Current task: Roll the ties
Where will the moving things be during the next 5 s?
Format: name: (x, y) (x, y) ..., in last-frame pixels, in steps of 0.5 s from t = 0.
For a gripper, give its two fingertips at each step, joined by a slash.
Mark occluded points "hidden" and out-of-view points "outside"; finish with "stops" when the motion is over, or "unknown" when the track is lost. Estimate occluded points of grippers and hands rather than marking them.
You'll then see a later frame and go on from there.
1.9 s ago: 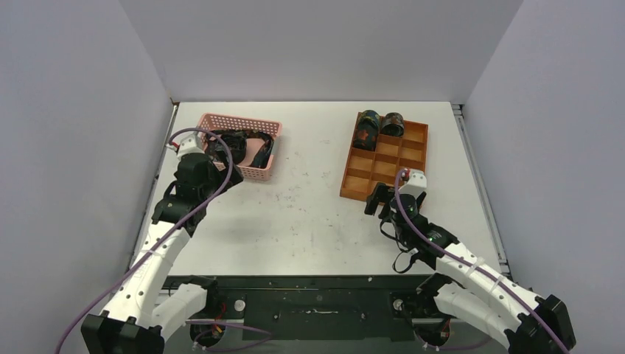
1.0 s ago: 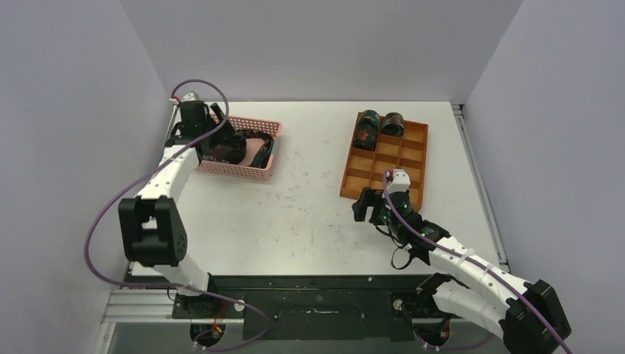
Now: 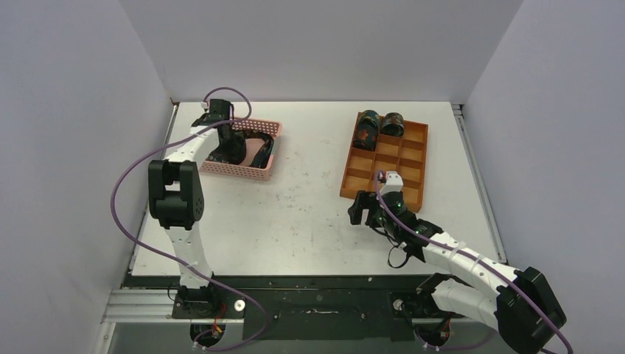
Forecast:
dark floral tie: (229, 148) (250, 141) (296, 205) (295, 228) (295, 229) (293, 230) (291, 225) (296, 229) (304, 240) (307, 245) (306, 246)
robot's left gripper: (230, 151)/(230, 151) (229, 77)/(229, 77) (228, 190)/(252, 186) (221, 200)/(246, 192) (241, 218)/(263, 209) (244, 219)/(265, 211) (238, 193)/(258, 191) (263, 173)/(278, 191) (299, 171)/(297, 194) (311, 187)/(303, 214) (314, 189)/(314, 189)
robot's right gripper: (350, 210)/(373, 210) (355, 195)/(379, 196) (364, 185)/(389, 187) (352, 213)/(376, 215) (348, 213)/(374, 217) (346, 208)/(349, 208) (321, 185)/(321, 185) (324, 208)/(324, 208) (327, 221)/(327, 220) (326, 230)/(326, 229) (323, 233)/(322, 216)

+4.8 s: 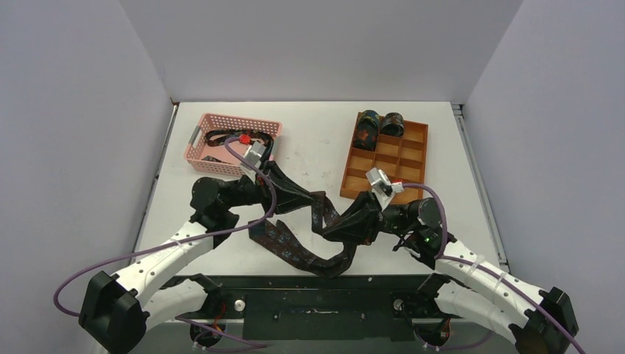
dark floral tie: (308, 246) (302, 244) (301, 263) (301, 278) (301, 278) (312, 260) (325, 240) (323, 234) (319, 234) (316, 240) (313, 250)
robot's left gripper: (316, 197)/(316, 198) (283, 187)/(283, 187) (267, 247)/(266, 262) (251, 239)/(256, 270) (254, 237)/(260, 262) (241, 220)/(255, 237) (257, 204)/(263, 214) (307, 215)/(310, 234) (312, 204)/(319, 216) (320, 213)/(320, 213) (314, 235)/(314, 235)
robot's right gripper: (323, 232)/(323, 232) (333, 225)/(342, 202) (322, 224)/(340, 214) (291, 258)/(309, 243) (276, 253)/(280, 249) (310, 227)/(311, 226) (326, 186)/(327, 186) (317, 186)/(318, 186) (311, 183)/(312, 183) (302, 194)/(321, 187) (321, 205)/(324, 195)

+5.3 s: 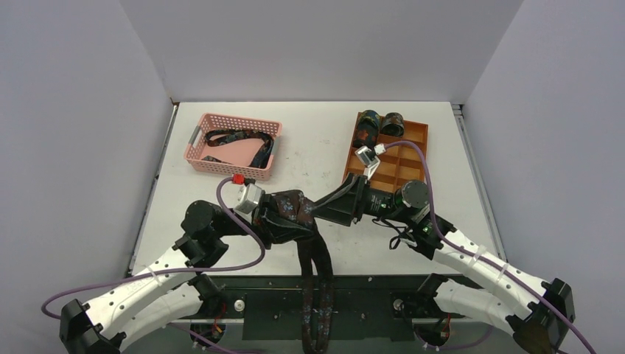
dark floral tie: (312, 248) (309, 244) (304, 238) (306, 236) (307, 236) (307, 236) (332, 217) (384, 163) (361, 143) (322, 155) (281, 169)
robot's left gripper: (315, 228)/(315, 228) (312, 219)/(312, 219) (302, 211)/(302, 211) (309, 208)/(309, 208) (309, 211)/(309, 211) (310, 211)/(310, 211) (305, 193)/(306, 227) (253, 194)/(267, 217) (250, 193)/(267, 207) (236, 194)/(254, 202) (202, 193)/(223, 191)
robot's right gripper: (312, 211)/(311, 205) (307, 215)/(307, 208) (320, 196)/(328, 185) (296, 217)/(304, 207) (296, 198)/(300, 194) (294, 199)/(295, 198) (312, 182)/(312, 182) (368, 89)/(369, 89) (381, 107)/(382, 108) (337, 60)/(338, 60) (265, 82)/(266, 82)

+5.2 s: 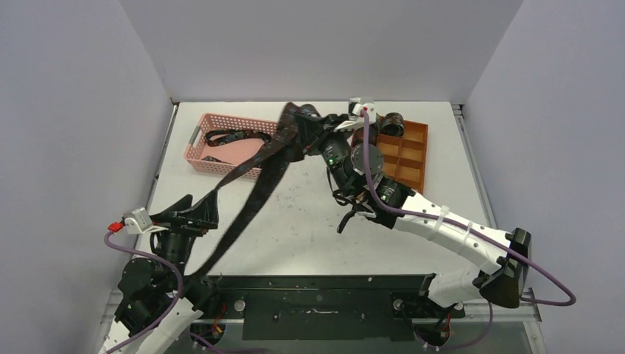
dark floral tie: (262, 176) (378, 209) (381, 216) (381, 216) (381, 216) (377, 220) (368, 231) (357, 232) (348, 227) (345, 231) (344, 232)
robot's left gripper: (191, 193)/(214, 189) (228, 211)/(248, 203) (273, 210)/(295, 203) (302, 186)/(318, 179) (315, 187)/(327, 182) (323, 188)/(323, 188) (299, 213)/(299, 213) (269, 221)/(269, 221) (257, 213)/(257, 213) (257, 219)/(257, 219) (254, 218)/(254, 218)
robot's right gripper: (301, 114)/(302, 114) (405, 177)/(406, 178) (414, 195)/(414, 195) (410, 198)/(411, 199) (410, 200)/(411, 200) (410, 201)/(411, 201) (413, 206)/(414, 206) (411, 211)/(412, 211) (416, 200)/(416, 201) (408, 202)/(429, 219) (419, 205)/(437, 226)

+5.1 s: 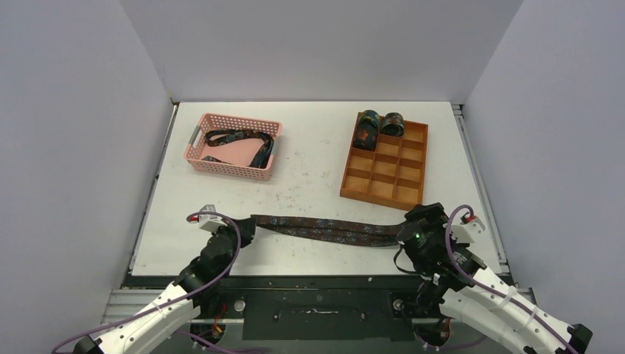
dark floral tie: (344, 232) (349, 230) (356, 228) (363, 225) (371, 223) (379, 222) (386, 222) (386, 225) stops
robot's left gripper: (255, 218)/(255, 218) (257, 218)/(257, 218) (259, 219)/(259, 219) (259, 220)/(259, 220) (250, 226)/(262, 217) (236, 234)/(254, 220) (247, 228)/(268, 218) (249, 226)/(259, 218) (247, 223)/(255, 217) (245, 236)/(256, 227) (250, 233)/(250, 233)
robot's right gripper: (418, 207)/(434, 229) (432, 219)/(441, 245) (446, 207)/(446, 207) (450, 201)/(465, 222) (382, 202)/(404, 211) (339, 220)/(362, 219) (336, 215)/(353, 215) (324, 223)/(338, 221) (338, 221)/(355, 219) (307, 230)/(319, 226) (302, 237)/(311, 233)

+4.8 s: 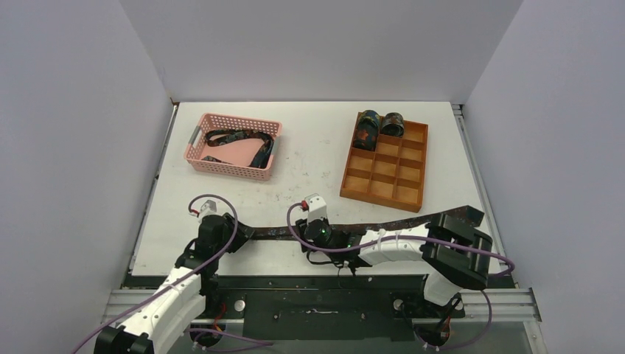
robot's left gripper: (248, 234)/(252, 230) (242, 233)/(248, 227) (263, 225)/(263, 225) (263, 222)/(263, 222) (262, 223)/(262, 223) (262, 224)/(262, 224) (264, 225)/(264, 224) (277, 226)/(277, 226) (267, 228)/(267, 228) (260, 223)/(260, 223) (257, 233)/(257, 233)
robot's right gripper: (300, 235)/(309, 231) (307, 238)/(317, 234) (311, 225)/(320, 221) (313, 230)/(319, 228) (318, 230)/(319, 230) (320, 236)/(321, 235) (319, 231)/(334, 226) (341, 229)/(347, 229) (345, 228)/(354, 228) (313, 219)/(320, 218) (306, 225)/(313, 223)

